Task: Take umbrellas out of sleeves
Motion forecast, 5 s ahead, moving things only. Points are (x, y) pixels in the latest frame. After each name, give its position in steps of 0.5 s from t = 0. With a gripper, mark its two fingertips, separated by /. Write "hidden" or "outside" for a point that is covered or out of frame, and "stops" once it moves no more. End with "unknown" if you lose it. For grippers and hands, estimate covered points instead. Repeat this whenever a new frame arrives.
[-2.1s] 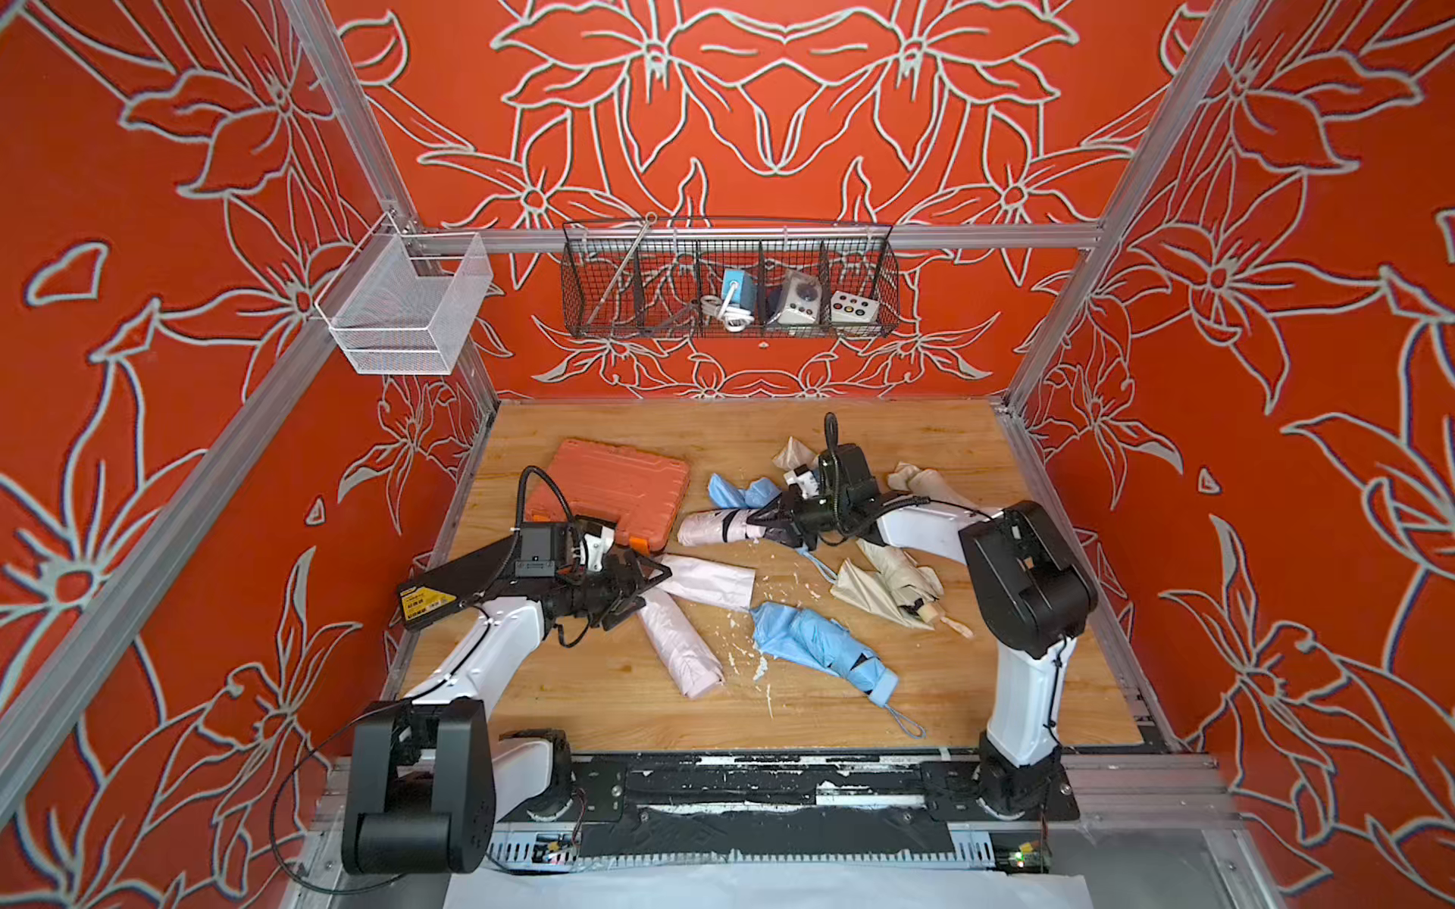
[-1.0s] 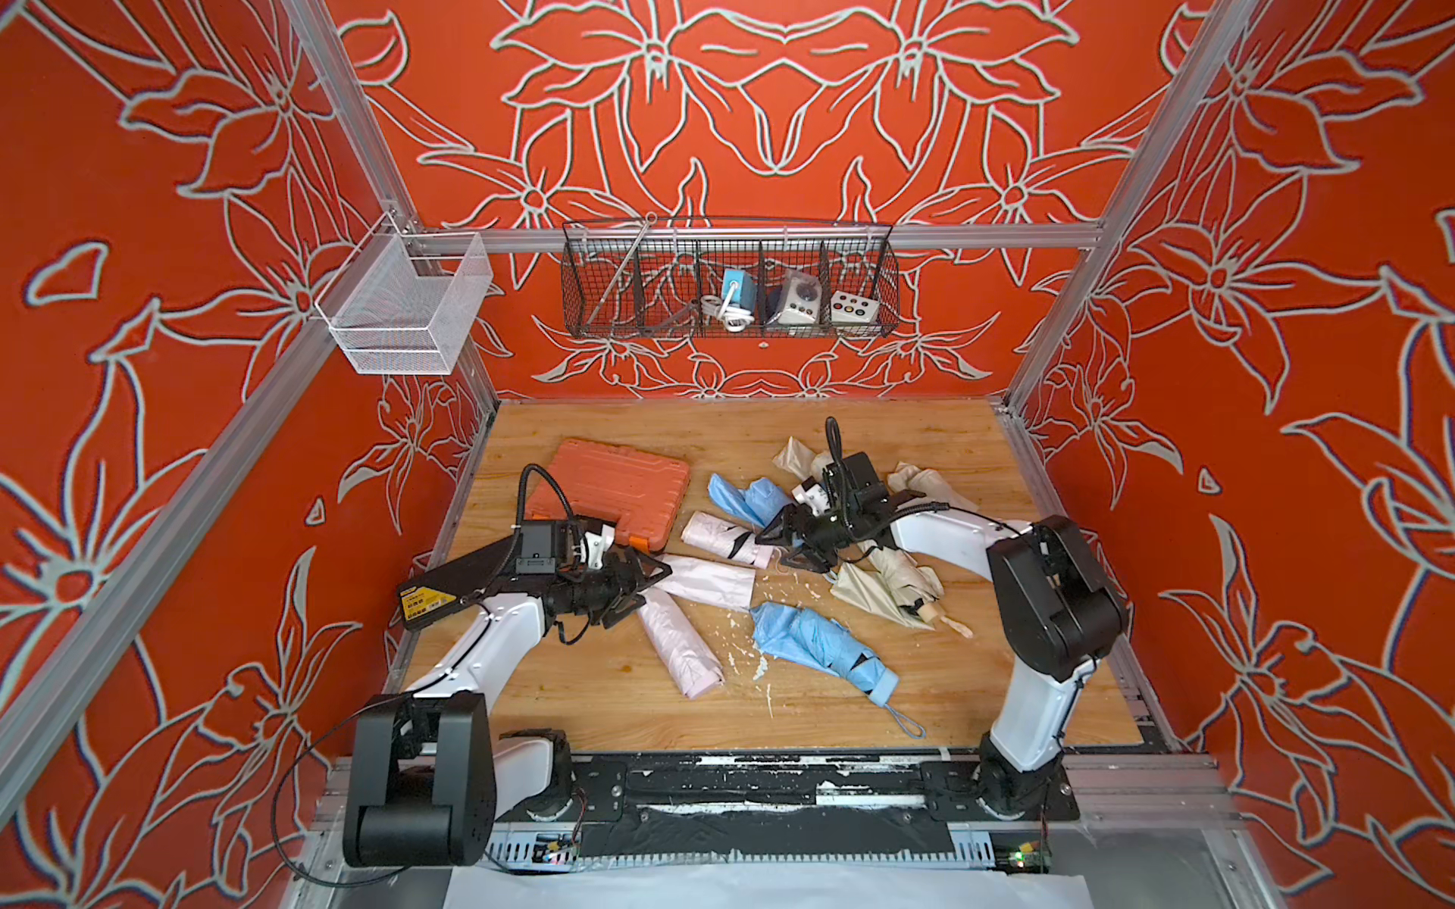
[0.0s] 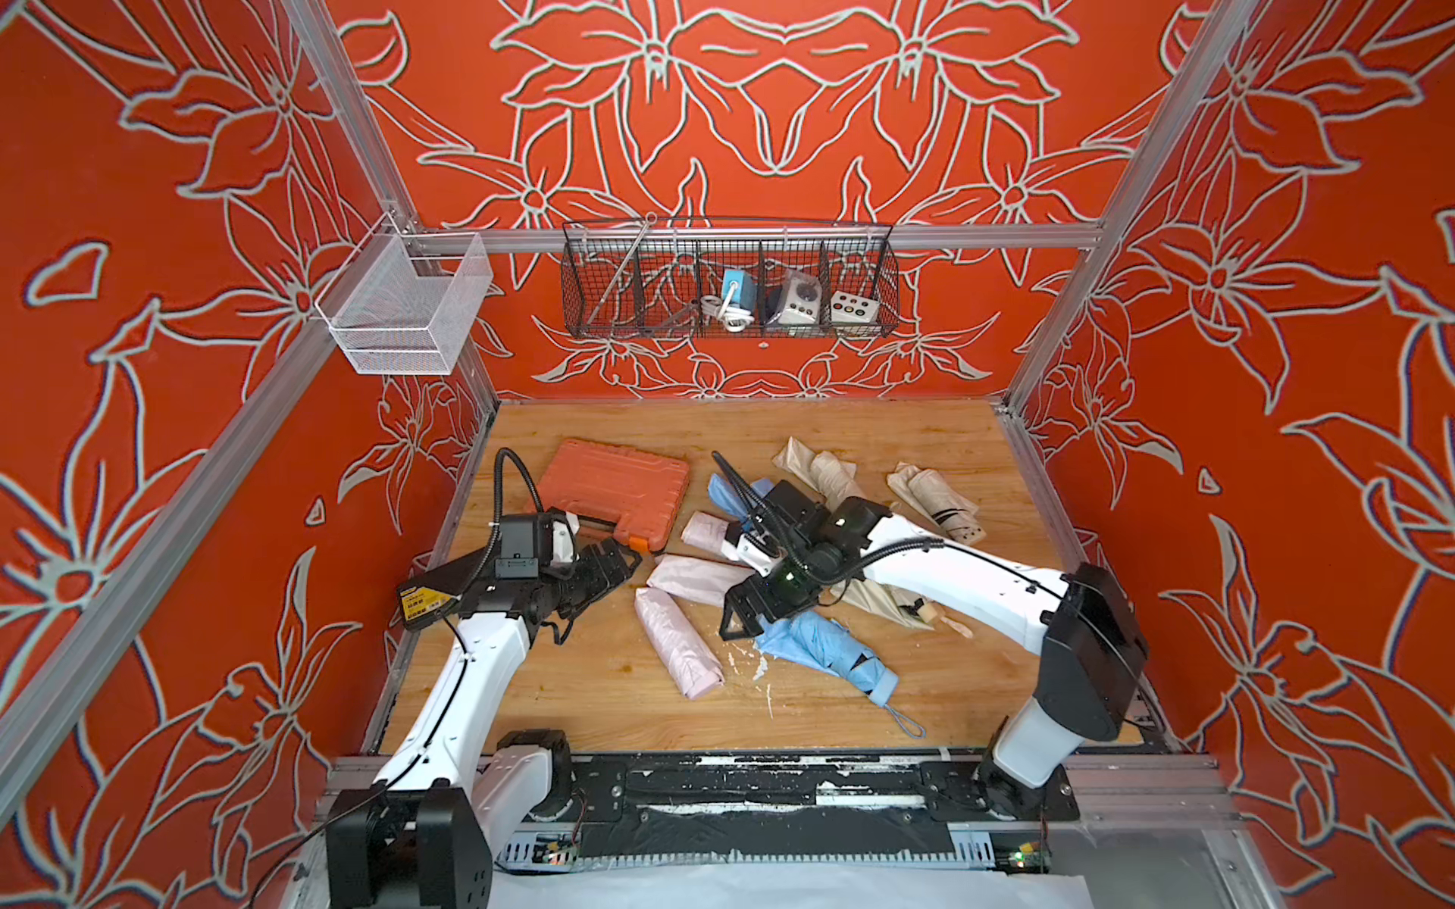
pink folded umbrella: (682, 645) (682, 645) (682, 645) (690, 638) (697, 631) (698, 623) (720, 600) (742, 589) (754, 589) (766, 589) (768, 589)
pink umbrella sleeve: (677, 643) (677, 643) (677, 643) (687, 635) (695, 628) (694, 620) (717, 598) (739, 586) (752, 586) (764, 586) (766, 586)
robot's left gripper: (603, 585)/(639, 558) (571, 606)/(617, 572) (565, 616)/(609, 579) (573, 616)/(617, 580) (582, 613)/(624, 578) (594, 605)/(633, 570) (620, 591)/(651, 559) (670, 576)/(698, 551) (716, 565)/(739, 547) stops
robot's right gripper: (723, 635)/(765, 616) (678, 666)/(717, 631) (666, 662)/(703, 626) (686, 654)/(710, 625) (702, 653)/(716, 634) (695, 645)/(709, 627) (710, 616)/(725, 600) (757, 602)/(773, 588) stops

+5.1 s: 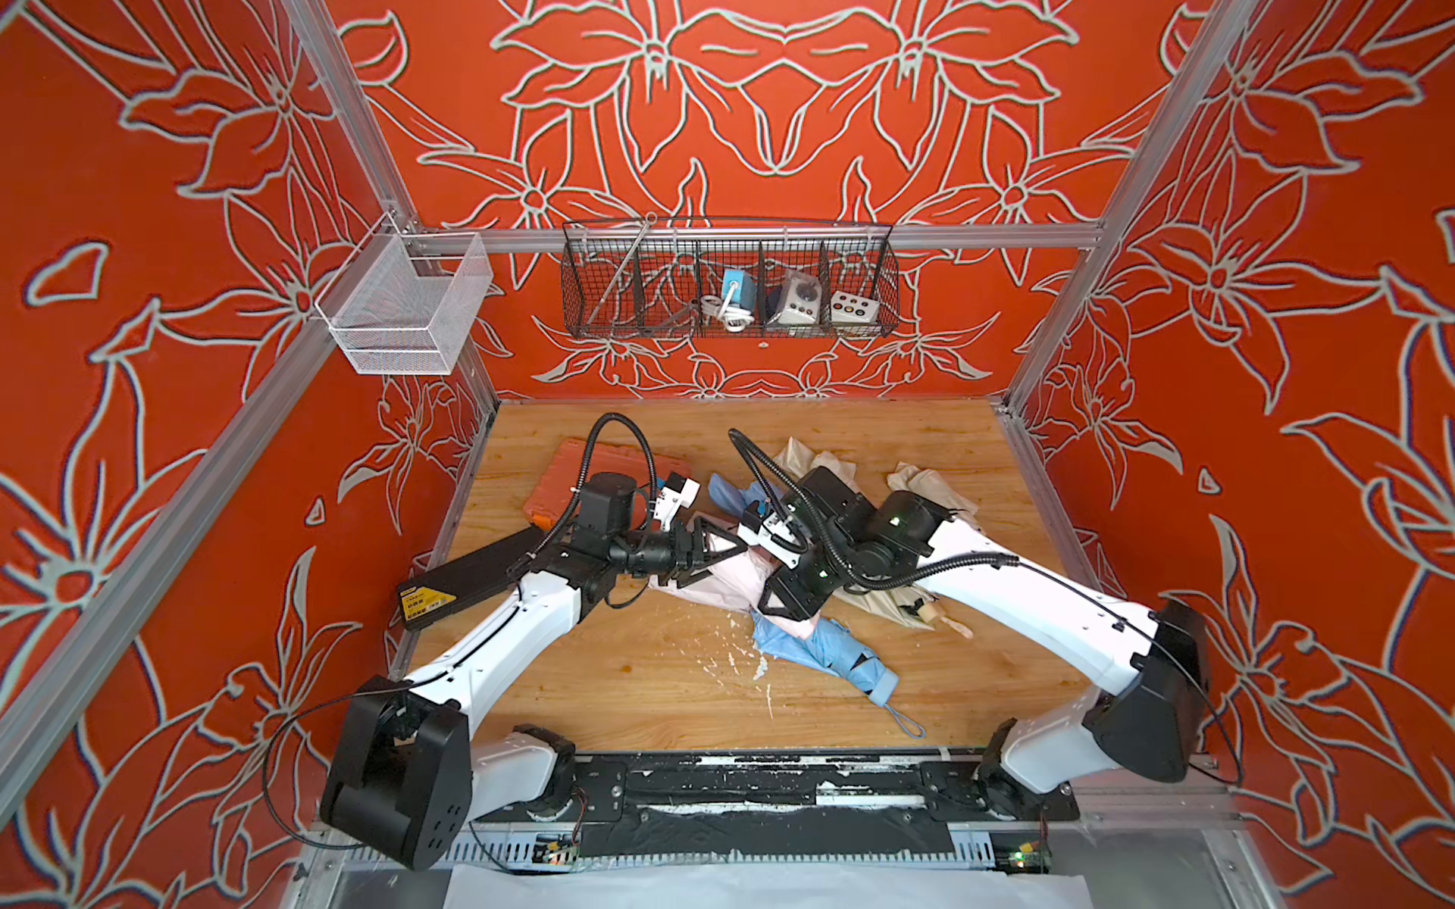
pink folded umbrella: (768, 589) (768, 589) (768, 589) (768, 586) (768, 580) (769, 569) (771, 555) (774, 537) (775, 528) stops
pink umbrella sleeve: (766, 586) (766, 586) (766, 586) (766, 584) (766, 578) (766, 567) (766, 553) (768, 535) (768, 526) stops
robot's left gripper: (728, 563)/(746, 547) (736, 560)/(743, 553) (737, 560)/(744, 552) (736, 560)/(742, 552) (736, 556)/(742, 547) (737, 549)/(743, 540) (738, 532)/(742, 523) (738, 514)/(740, 504) stops
robot's right gripper: (761, 609)/(776, 593) (759, 610)/(774, 594) (757, 612)/(778, 588) (758, 601)/(787, 569) (775, 570)/(813, 533) (819, 526)/(869, 504) (829, 525)/(848, 535) (826, 547)/(835, 564) (824, 530)/(828, 549) (822, 521)/(824, 538) (816, 515)/(818, 534)

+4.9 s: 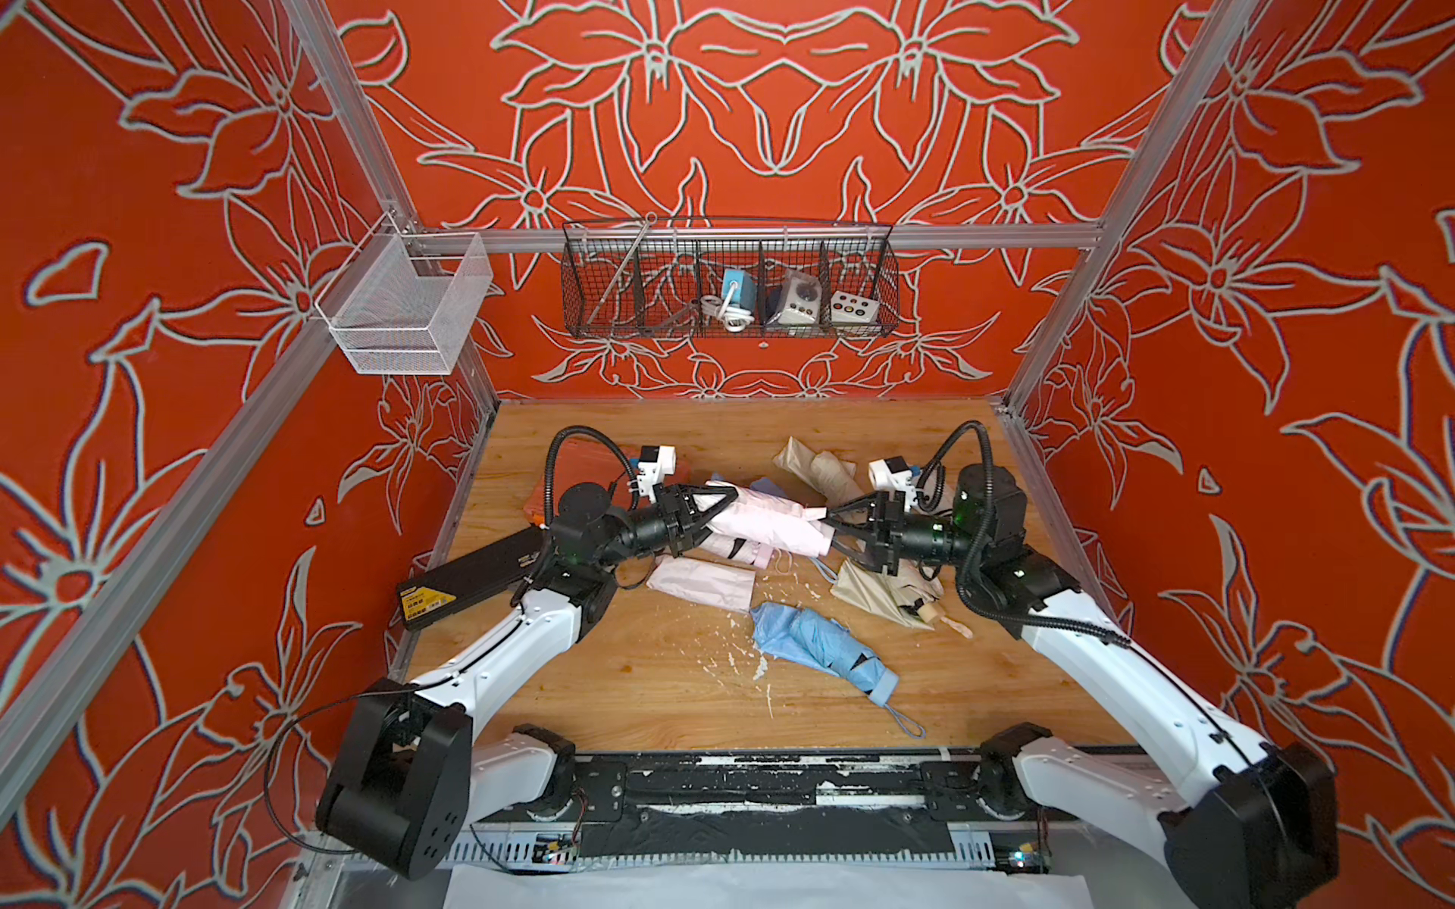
pink folded umbrella: (773, 523) (771, 527) (769, 531) (769, 534) (771, 535) (774, 540) (778, 546) (779, 547) (784, 549) (791, 546) (795, 539)
pink umbrella sleeve: (766, 520) (764, 525) (762, 529) (762, 532) (761, 532) (756, 535) (749, 539) (744, 539) (739, 537) (719, 532) (704, 531)
robot's left gripper: (736, 504)/(736, 495) (737, 504)/(737, 494) (731, 519)/(735, 493) (710, 520)/(718, 499) (711, 511)/(715, 504) (710, 512)/(711, 511) (691, 508)/(692, 507) (676, 503)/(677, 502) (673, 505)/(673, 504) (663, 500)/(664, 499) (647, 501)/(648, 500)

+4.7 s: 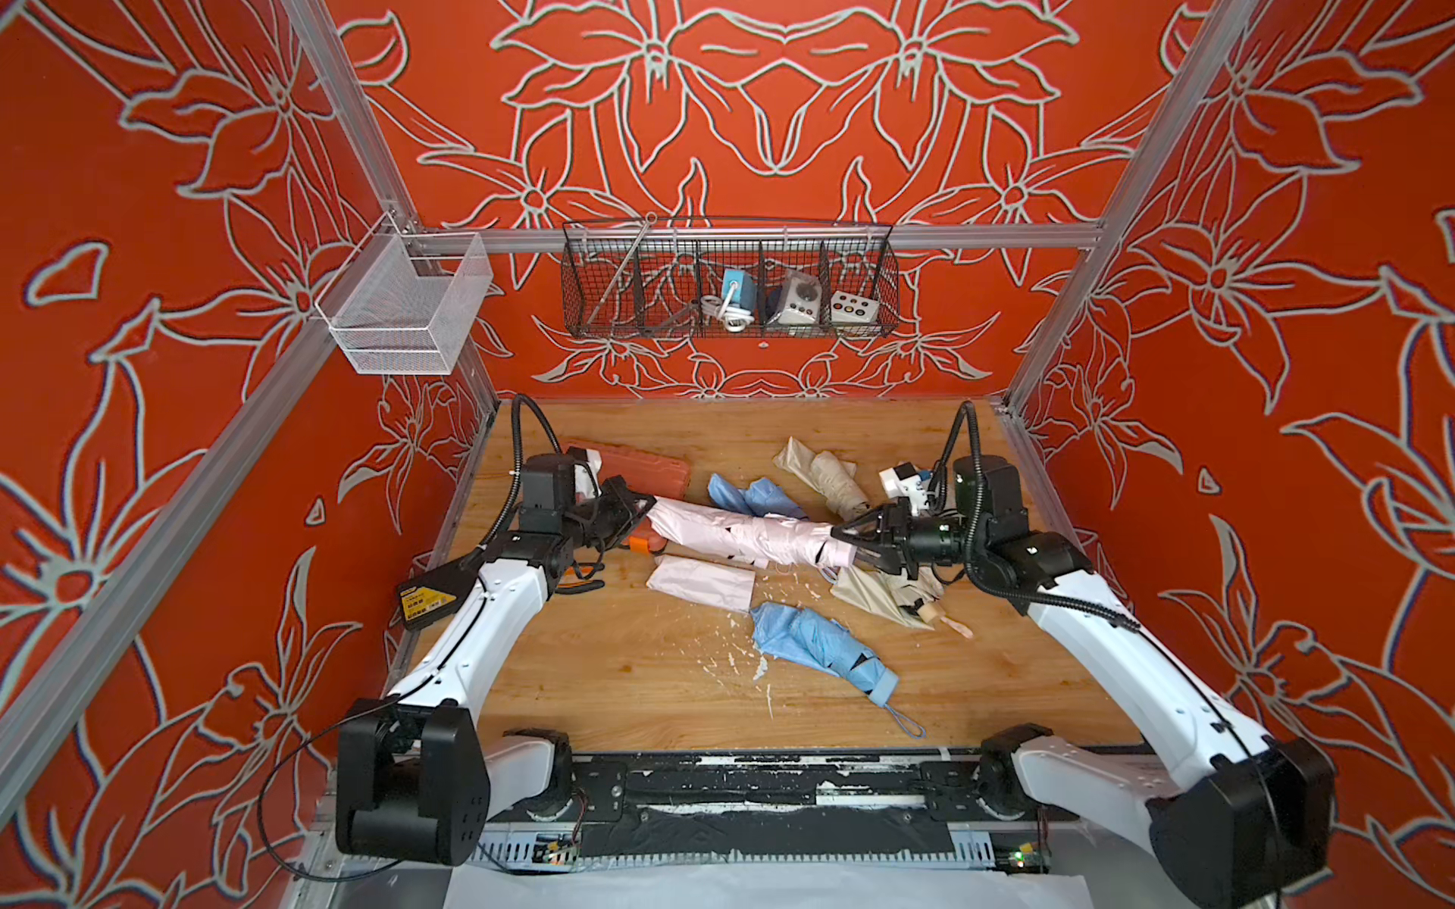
pink folded umbrella: (793, 543) (796, 537) (796, 491) (784, 493) (771, 511) (740, 559) (713, 604) (697, 630) (695, 635) (689, 640) (681, 643)
pink umbrella sleeve: (709, 529) (701, 532) (677, 568) (691, 604) (705, 661) (695, 655) (686, 651) (683, 655) (678, 657) (670, 658) (659, 659)
robot's left gripper: (653, 500)/(654, 499) (645, 502)/(646, 501) (648, 525)/(649, 524) (668, 561)/(669, 560) (667, 620)/(668, 619) (641, 636)/(642, 635) (635, 636)/(636, 635) (637, 637)/(638, 635) (626, 643)/(650, 613) (617, 597)/(652, 565) (636, 609)/(669, 578)
robot's right gripper: (832, 533)/(838, 543) (835, 528)/(841, 539) (839, 484)/(844, 493) (825, 484)/(830, 494) (811, 502)/(816, 511) (771, 558)/(777, 566) (744, 585)/(751, 593) (730, 607)/(738, 614) (728, 614)/(736, 620) (728, 621)/(736, 626) (717, 622)/(725, 627)

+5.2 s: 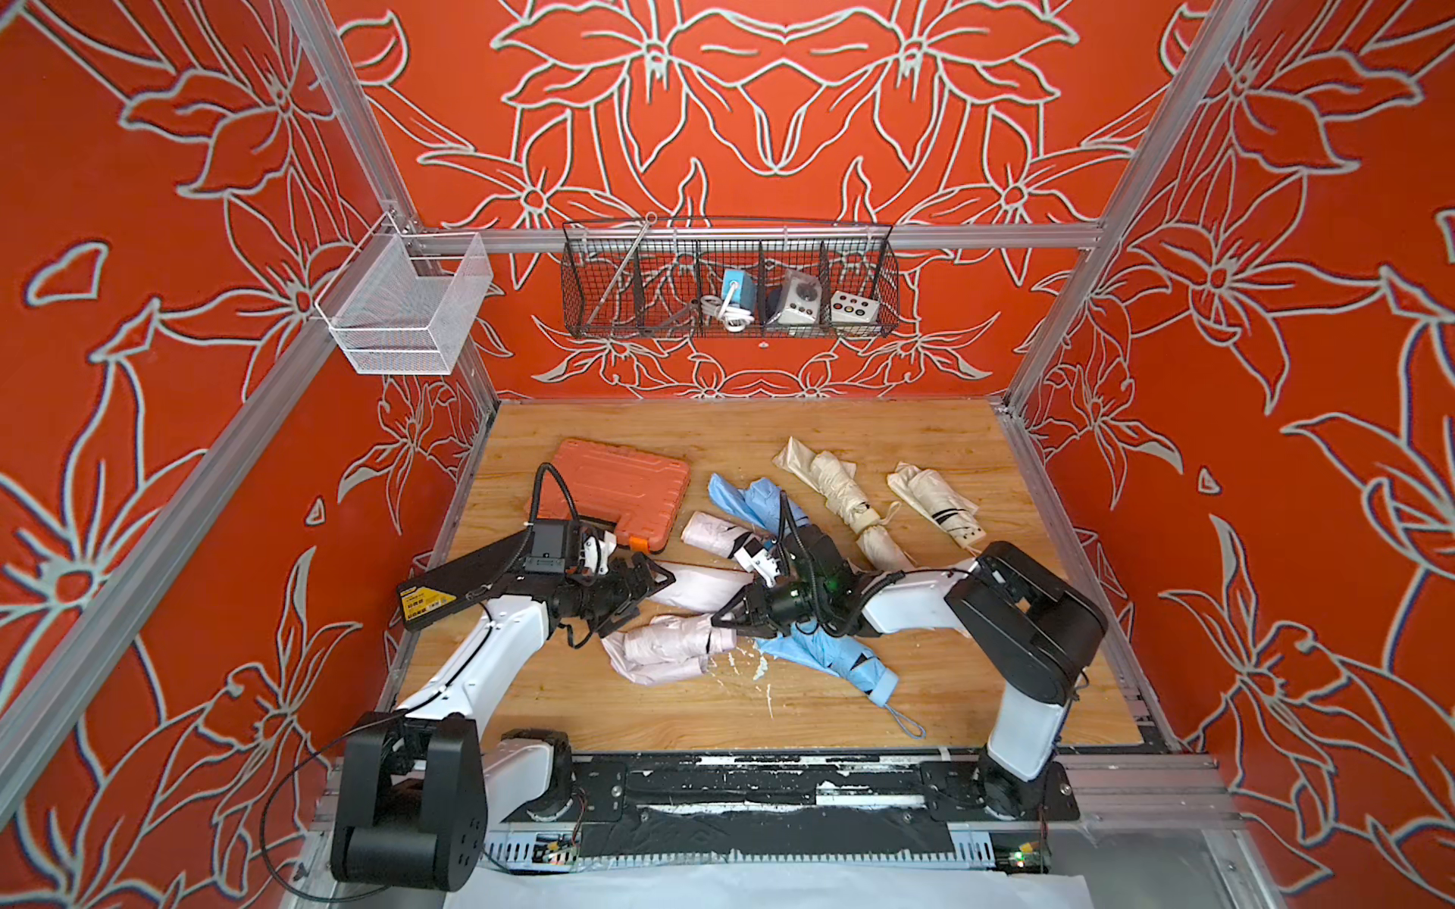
robot's left gripper: (640, 610)/(673, 579) (642, 611)/(676, 581) (641, 614)/(676, 586) (640, 611)/(675, 584) (638, 607)/(672, 578) (633, 542)/(667, 517) (574, 512)/(616, 489) (537, 514)/(591, 490) (547, 510)/(604, 492) (558, 538)/(611, 529) (573, 524)/(625, 521)
robot's right gripper: (714, 624)/(721, 628) (706, 634)/(721, 642) (692, 634)/(716, 643) (694, 651)/(737, 645) (717, 637)/(762, 616) (751, 604)/(794, 569) (843, 541)/(903, 512) (917, 483)/(988, 479) (925, 496)/(987, 493) (947, 493)/(1008, 496) (938, 509)/(995, 510)

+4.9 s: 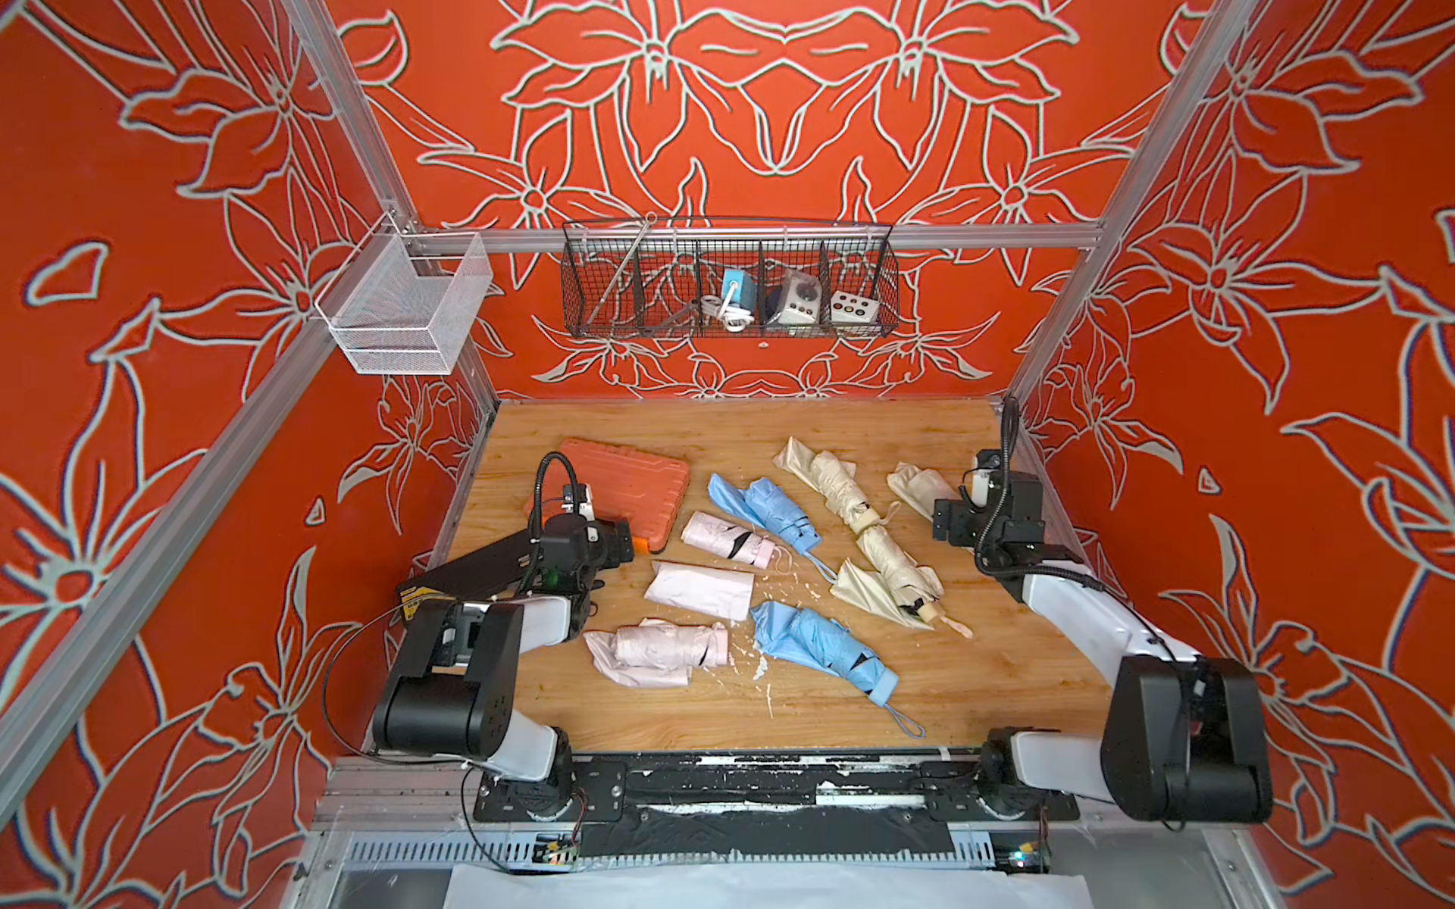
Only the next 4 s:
robot's right gripper: (942, 507)/(1000, 509) (926, 513)/(980, 512) (921, 523)/(975, 519) (926, 529)/(982, 524) (925, 532)/(980, 528) stops

